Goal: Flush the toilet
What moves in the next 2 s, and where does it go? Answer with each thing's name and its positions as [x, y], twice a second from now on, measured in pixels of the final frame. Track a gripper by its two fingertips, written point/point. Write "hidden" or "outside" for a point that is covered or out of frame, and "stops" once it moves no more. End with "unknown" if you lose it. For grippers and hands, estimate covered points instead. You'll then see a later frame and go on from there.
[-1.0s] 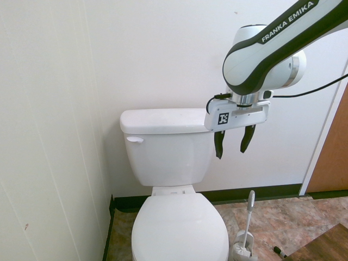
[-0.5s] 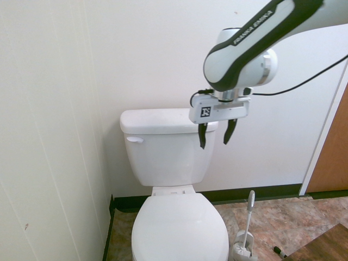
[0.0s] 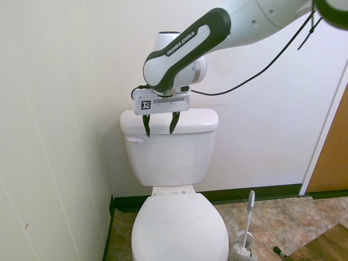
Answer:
robot gripper: [148, 137]/[171, 134] [129, 136]/[151, 134] [126, 136]/[141, 135] [131, 136]/[137, 136] [133, 140]/[134, 140]

